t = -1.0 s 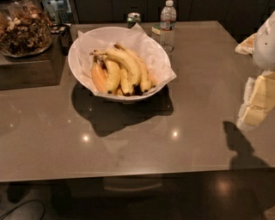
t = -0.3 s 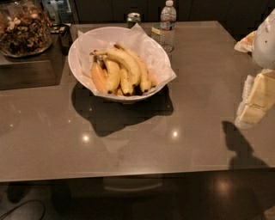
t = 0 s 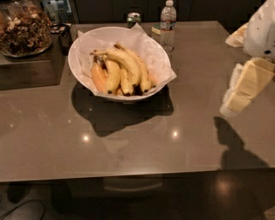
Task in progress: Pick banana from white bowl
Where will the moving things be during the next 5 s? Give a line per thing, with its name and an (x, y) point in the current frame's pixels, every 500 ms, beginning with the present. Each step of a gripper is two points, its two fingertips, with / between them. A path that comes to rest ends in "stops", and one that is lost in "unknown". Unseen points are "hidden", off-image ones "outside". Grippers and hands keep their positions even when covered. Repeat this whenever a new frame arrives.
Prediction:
robot gripper: (226, 113)/(226, 42) (192, 89)/(199, 37) (178, 80)/(188, 35) (166, 78)/(179, 34) (139, 73)/(153, 30) (131, 72)/(152, 31) (126, 70)/(152, 34) (122, 69)/(150, 38) (118, 66)/(145, 40) (118, 67)/(142, 45) (120, 67)/(137, 49)

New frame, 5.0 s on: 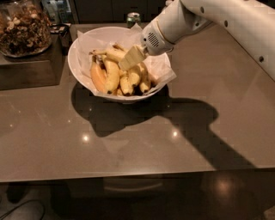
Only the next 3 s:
yellow banana: (122, 61) (123, 60) (123, 60) (126, 61) (133, 53) (144, 44) (164, 44)
robot gripper: (120, 67)/(137, 49) (122, 66)/(133, 54) (123, 65)/(133, 55) (127, 65)/(135, 56) (137, 53)/(143, 47) (148, 42)/(153, 40) (167, 40)/(171, 43)

